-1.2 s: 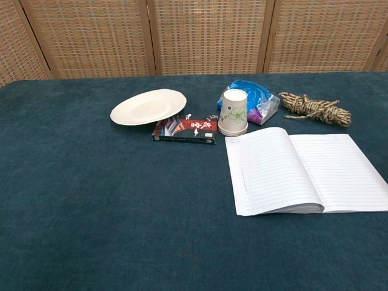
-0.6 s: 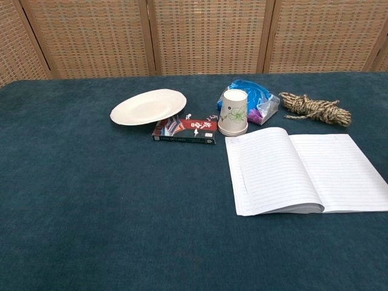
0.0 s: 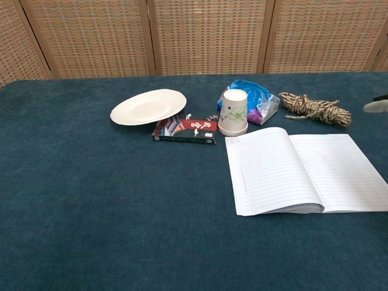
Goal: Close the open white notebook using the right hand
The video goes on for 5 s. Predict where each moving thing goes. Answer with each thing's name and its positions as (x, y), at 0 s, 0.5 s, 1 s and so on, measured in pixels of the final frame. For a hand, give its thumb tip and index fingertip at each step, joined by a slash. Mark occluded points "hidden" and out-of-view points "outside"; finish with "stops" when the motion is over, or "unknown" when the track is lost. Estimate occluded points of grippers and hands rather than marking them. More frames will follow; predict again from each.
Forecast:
white notebook with yellow spine: (305, 172) (305, 172) (305, 172) (305, 172) (305, 172) (306, 170) (306, 167) (306, 158) (307, 149) (317, 145) (327, 135)
stack of floral paper cups: (233, 113) (233, 113) (233, 113) (233, 113) (233, 113) (233, 112) (233, 111) (233, 108) stops
right robot hand: (387, 191)/(364, 109) (326, 206)/(284, 133) (291, 215)/(254, 145) (290, 219)/(258, 152) (288, 217)/(257, 149) (287, 215)/(258, 148) (292, 209)/(265, 142) (299, 190)/(273, 139) (302, 170)/(278, 136) (314, 163)/(295, 129) (330, 151)/(316, 116)

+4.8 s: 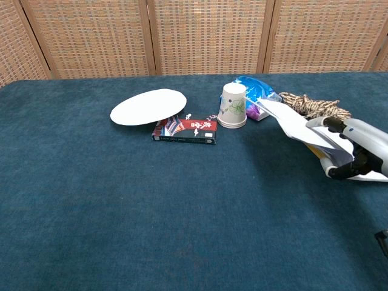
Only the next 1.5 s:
white notebook with yellow spine: (324, 141) (332, 126) (340, 132) (345, 140)
right robot hand: (323, 158)/(307, 125) (341, 139)/(330, 102) (356, 133)/(350, 97) outside

